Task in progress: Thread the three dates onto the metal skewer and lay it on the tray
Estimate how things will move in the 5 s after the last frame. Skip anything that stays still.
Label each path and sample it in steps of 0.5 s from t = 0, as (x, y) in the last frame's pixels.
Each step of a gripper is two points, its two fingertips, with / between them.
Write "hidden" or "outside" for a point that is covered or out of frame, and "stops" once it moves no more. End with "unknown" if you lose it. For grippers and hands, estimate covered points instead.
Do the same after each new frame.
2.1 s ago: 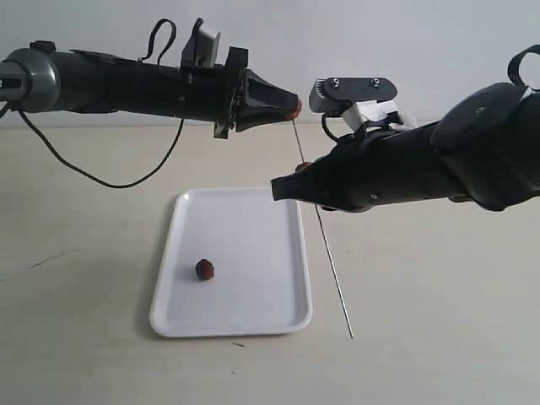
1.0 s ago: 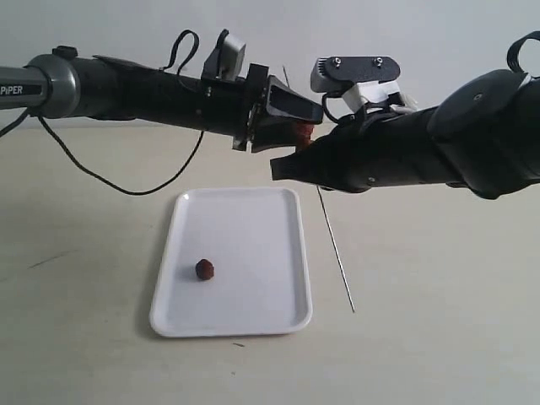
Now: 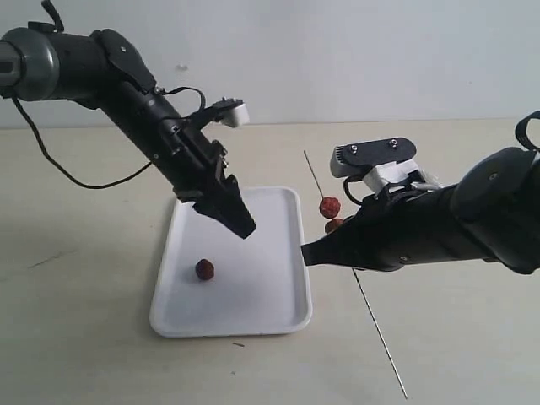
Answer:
thin metal skewer: (354, 273) (354, 273) (354, 273) (353, 277) (353, 278) (353, 278) (353, 278) (353, 278) (350, 285) (349, 288) (345, 298)
red date: (335, 228) (335, 228) (334, 229) (333, 231) (332, 232) (332, 232) (332, 232) (332, 232) (328, 239) (327, 240) (321, 251)
red date: (330, 208) (330, 208) (328, 209) (327, 212) (327, 213) (327, 213) (327, 213) (327, 213) (321, 219) (321, 221) (315, 230)
red date: (204, 269) (204, 269) (204, 269) (204, 269) (203, 271) (202, 271) (203, 265) (215, 197) (247, 123) (249, 137) (239, 138)
robot's left gripper: (240, 225)/(251, 237) (154, 233)/(169, 257) (192, 256)/(199, 290) (203, 246)/(206, 281) (204, 250)/(207, 292) (205, 254)/(208, 282) (208, 251)/(212, 270) (211, 191)/(224, 202) (248, 129)/(260, 123) (251, 143)/(259, 132) (242, 146)/(249, 134)
robot's right gripper: (333, 247)/(335, 247) (333, 248)/(335, 248) (333, 249)/(334, 249) (331, 253)/(332, 252) (331, 253)/(332, 252) (330, 253)/(332, 253) (330, 253)/(332, 253) (330, 253)/(332, 253) (327, 259)/(328, 259) (326, 261)/(327, 261) (320, 271)/(322, 270)

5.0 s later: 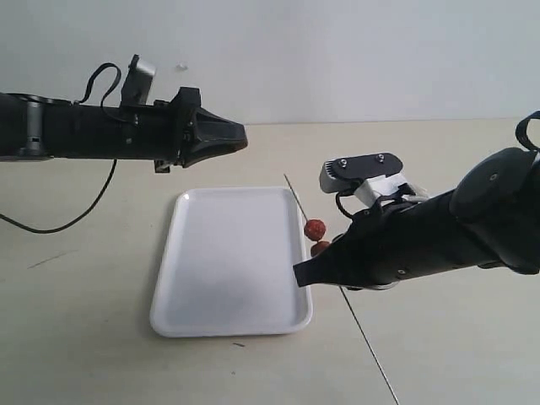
thin metal skewer: (345, 298) (334, 288) (322, 279) (313, 272) (310, 273) (305, 267) (313, 279) (309, 283) (304, 276) (300, 268) (292, 251)
red date: (321, 251) (311, 243) (300, 236) (292, 230) (289, 230) (288, 222) (296, 236) (293, 244) (288, 235) (285, 223) (278, 208)
red date: (315, 230) (304, 221) (294, 213) (286, 206) (284, 207) (288, 198) (297, 212) (293, 220) (289, 212) (287, 200) (280, 186)
red date: (239, 138) (242, 137) (245, 137) (248, 135) (249, 132) (260, 123) (253, 128) (260, 134) (265, 135) stops
robot's left gripper: (242, 146)/(249, 134) (243, 144)/(249, 136) (248, 142)/(253, 134) (251, 141)/(255, 132) (253, 139)/(257, 130) (264, 132)/(268, 122) (258, 138)/(261, 130) (266, 140)/(270, 132) (266, 140)/(270, 132) (273, 143)/(276, 137) (273, 144)/(277, 138)
robot's right gripper: (320, 271)/(322, 270) (312, 262)/(314, 262) (281, 254)/(283, 254) (287, 250)/(289, 249) (286, 250)/(288, 250) (283, 242)/(284, 242) (307, 253)/(308, 252) (287, 268)/(288, 268) (285, 264)/(287, 264) (280, 249)/(281, 248) (269, 205)/(271, 204)

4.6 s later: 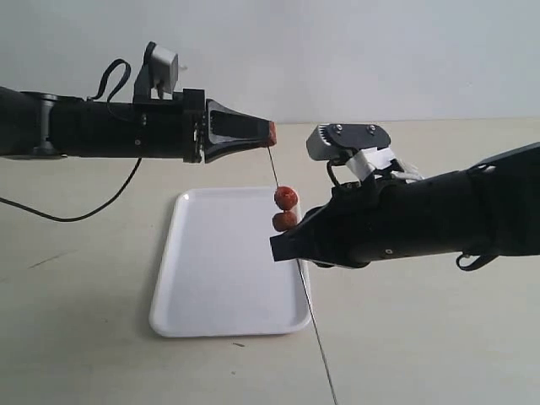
thin metal skewer: (300, 267) (290, 247) (281, 227) (282, 226) (282, 238) (270, 251) (255, 256) (255, 258) (260, 258) stops
red date: (284, 221) (277, 205) (269, 188) (269, 188) (267, 197) (257, 205) (252, 219) (251, 225) (253, 230) stops
red date: (286, 198) (279, 184) (272, 169) (272, 169) (268, 179) (255, 192) (253, 206) (252, 213) (253, 217) stops
red date: (267, 134) (266, 138) (264, 142) (264, 150) (260, 164) (251, 183) (249, 195) (247, 202) (247, 207) stops
robot's left gripper: (273, 143)/(276, 137) (273, 147)/(276, 141) (271, 155)/(276, 148) (250, 153)/(260, 136) (199, 136)/(199, 136) (155, 138)/(155, 138) (144, 128)/(144, 128) (144, 128)/(144, 128) (144, 128)/(144, 128) (88, 112)/(89, 112) outside
robot's right gripper: (278, 241)/(279, 241) (265, 200)/(266, 200) (262, 205)/(264, 205) (262, 205)/(263, 205) (275, 225)/(277, 225) (255, 232)/(256, 232) (247, 242)/(249, 242) (241, 241)/(246, 242) (241, 237)/(259, 239) (256, 174)/(273, 173) (295, 126)/(295, 126)

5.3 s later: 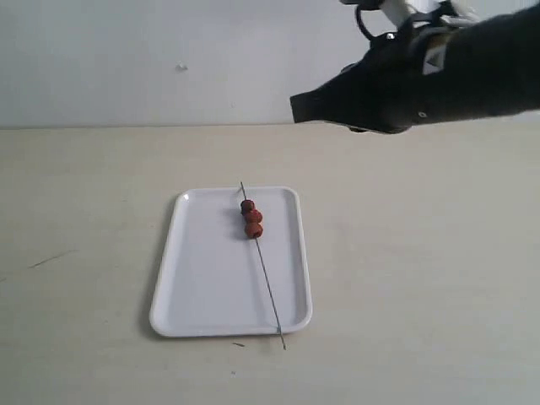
robot's right gripper: (325, 109)/(325, 109) (397, 111)/(397, 111) (538, 126)/(538, 126) outside outside outside outside stops

